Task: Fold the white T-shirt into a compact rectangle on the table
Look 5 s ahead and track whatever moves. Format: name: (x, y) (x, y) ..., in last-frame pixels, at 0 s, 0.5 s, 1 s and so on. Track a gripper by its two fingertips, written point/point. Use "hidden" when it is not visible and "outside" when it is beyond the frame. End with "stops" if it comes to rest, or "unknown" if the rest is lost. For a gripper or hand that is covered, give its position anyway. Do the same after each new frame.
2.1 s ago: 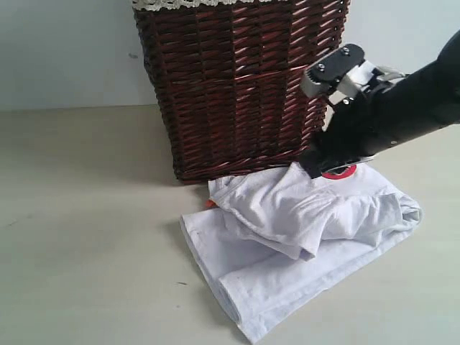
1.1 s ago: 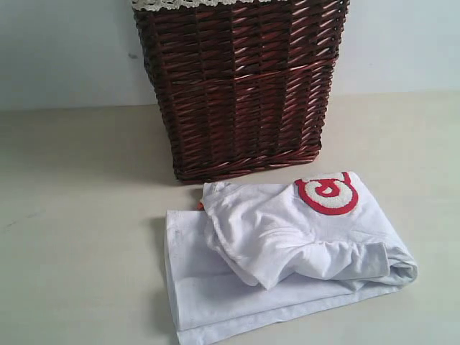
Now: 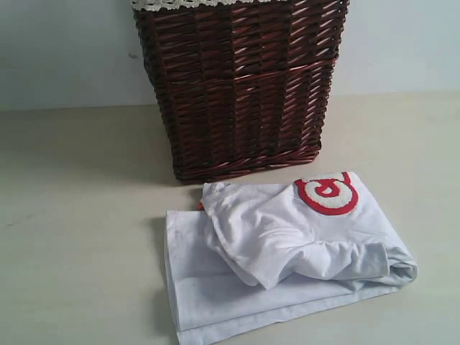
white T-shirt with red logo: (283, 253) (283, 253) (283, 253) (283, 253) (283, 253) (283, 253) (283, 253) (283, 253) (281, 254) (268, 261) (248, 269)
robot's left gripper: outside outside outside (36, 236)/(40, 239) (102, 214)/(111, 221) (196, 229)/(187, 285) (227, 222)/(221, 272) (230, 243)/(229, 261) (232, 222)/(232, 226) (190, 249)/(190, 253) (181, 247)/(180, 251)

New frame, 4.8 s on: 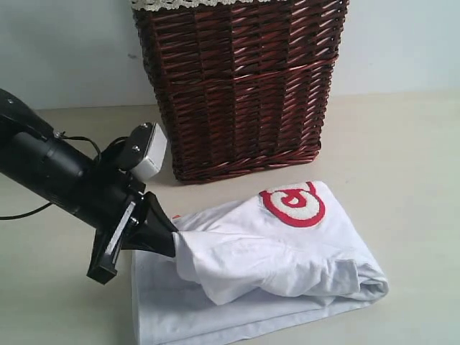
white T-shirt with red logo: (254, 267) (235, 271) (228, 273) (227, 274) (227, 274) (227, 274) (224, 273) (245, 281) (263, 287) (272, 285) (272, 285)
robot's left gripper: (182, 246)/(182, 250) (152, 216)/(152, 219) (130, 264)/(126, 290) (160, 207)/(158, 234) (120, 338)/(120, 338) (164, 234)/(164, 235) (143, 279)/(143, 279) (222, 258)/(222, 259) (286, 284)/(286, 284) (169, 99)/(169, 99) outside

